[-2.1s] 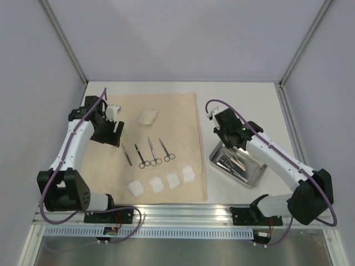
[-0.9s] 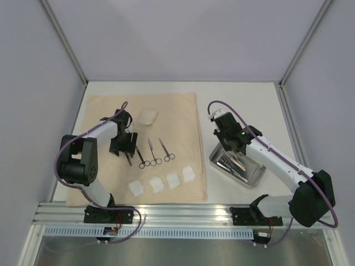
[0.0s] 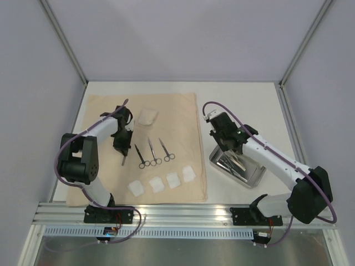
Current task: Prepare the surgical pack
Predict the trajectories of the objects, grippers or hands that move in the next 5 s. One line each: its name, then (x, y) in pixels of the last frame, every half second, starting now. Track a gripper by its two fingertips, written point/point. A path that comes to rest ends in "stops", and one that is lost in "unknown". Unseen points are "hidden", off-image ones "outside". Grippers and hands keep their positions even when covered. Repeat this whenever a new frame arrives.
steel tweezers: (125, 154) (136, 131) (139, 123) (135, 118) (133, 118) (133, 119) (144, 125) (199, 122) (234, 157) (235, 160) (235, 161)
robot's left gripper: (126, 154)/(127, 154) (137, 132)/(138, 132) (147, 127)/(147, 127) (136, 119)/(137, 119) (134, 120)/(135, 120) (134, 120)/(135, 120) (126, 120)/(143, 122) (112, 115)/(131, 119) (114, 116)/(133, 120) stops
robot's right gripper: (224, 145)/(227, 143) (181, 130)/(192, 118) (151, 134)/(155, 125) (141, 130)/(146, 126) (134, 128)/(138, 126) (133, 128)/(133, 128) (142, 131)/(142, 131) (213, 132)/(213, 132) (243, 158)/(243, 158) (246, 159)/(246, 159) (244, 162)/(244, 162)

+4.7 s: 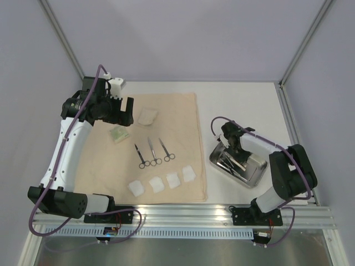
short steel scissors: (166, 151) (166, 151) (166, 151) (166, 151) (166, 151) (166, 151) (165, 152) (164, 150) (182, 151) (220, 157) (234, 166)
robot's left gripper: (114, 117)/(133, 121) (114, 117)/(133, 121) (114, 118)/(133, 122) (92, 126)/(113, 127) (71, 141)/(94, 140) (72, 140)/(94, 139) (73, 140)/(95, 138) (74, 140)/(96, 139) (75, 140)/(97, 139) (77, 139)/(99, 138) (82, 137)/(103, 136)
robot's right gripper: (245, 161)/(245, 161) (242, 163)/(242, 163) (241, 162)/(245, 158) (212, 131)/(222, 125) (169, 135)/(178, 130) (162, 144)/(168, 141) (164, 150)/(165, 149) (165, 151)/(165, 151) (166, 145)/(166, 145) (217, 146)/(217, 146) (234, 163)/(234, 162)

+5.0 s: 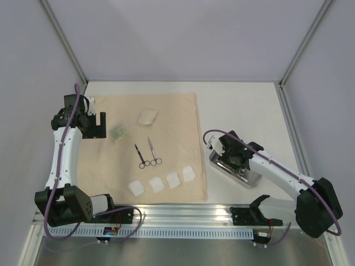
robot's left gripper: (82, 137)/(103, 136) (83, 138)/(104, 137) (81, 137)/(102, 136) (76, 143)/(97, 142) stops
robot's right gripper: (234, 163)/(234, 162) (234, 166)/(234, 164) (217, 144)/(224, 138) (157, 130)/(165, 127) (151, 149)/(156, 146) (152, 150)/(153, 149) (152, 150)/(152, 150) (148, 148)/(151, 145) (155, 158)/(159, 154) (156, 156)/(157, 156) (158, 154)/(158, 154)

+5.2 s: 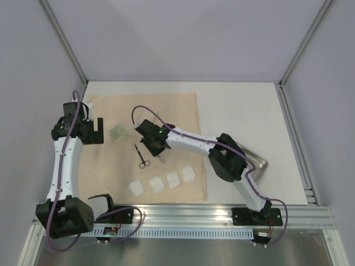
long steel scissors: (155, 153) (166, 148) (195, 148) (231, 163) (234, 169) (234, 170) (234, 170) (234, 170) (234, 170) (234, 170) hidden
robot's right gripper: (156, 153)/(156, 153) (159, 152)/(160, 152) (204, 147)/(204, 147) (233, 155)/(233, 155) (234, 163)/(234, 163) (232, 166)/(237, 157) (193, 130)/(204, 127) (145, 149)/(153, 145) (142, 158)/(146, 155) (143, 158)/(143, 158) (148, 161)/(148, 161)

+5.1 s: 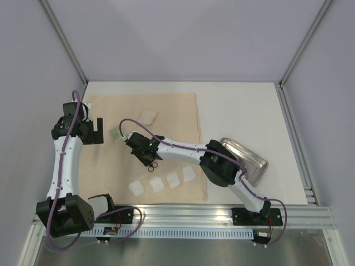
dark steel scissors: (145, 161) (149, 161) (159, 156) (191, 154) (216, 159) (228, 167) (232, 169) stops
robot's left gripper: (77, 143)/(99, 141) (77, 143)/(99, 141) (78, 143)/(99, 141) (78, 143)/(99, 142) (80, 144)/(101, 142) (80, 144)/(101, 143) (80, 144)/(101, 143) (81, 144)/(102, 143) (87, 143)/(106, 143) stops
robot's right gripper: (148, 161)/(148, 161) (152, 160)/(152, 160) (158, 157)/(158, 157) (187, 152)/(187, 152) (223, 153)/(223, 153) (233, 161)/(233, 161) (235, 167)/(235, 165) (224, 146)/(230, 139) (190, 157)/(197, 155) (190, 169)/(194, 168) (186, 172)/(189, 172)

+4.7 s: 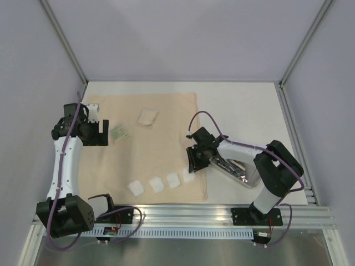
white gauze square: (189, 173) (186, 175) (179, 169) (174, 176) (173, 179) (173, 180) (171, 180) (187, 162) (221, 161) stops
white gauze square: (173, 180) (173, 180) (173, 180) (173, 180) (173, 180) (172, 180) (171, 181) (187, 164) (221, 161) stops
robot's right gripper: (189, 172)/(193, 171) (187, 173)/(187, 173) (180, 166)/(180, 166) (172, 173)/(172, 173) (174, 176)/(177, 176) (174, 178)/(178, 178) (170, 179)/(172, 179) (180, 158)/(180, 158) (223, 160)/(223, 160) (224, 157)/(224, 157) (222, 156)/(223, 156)

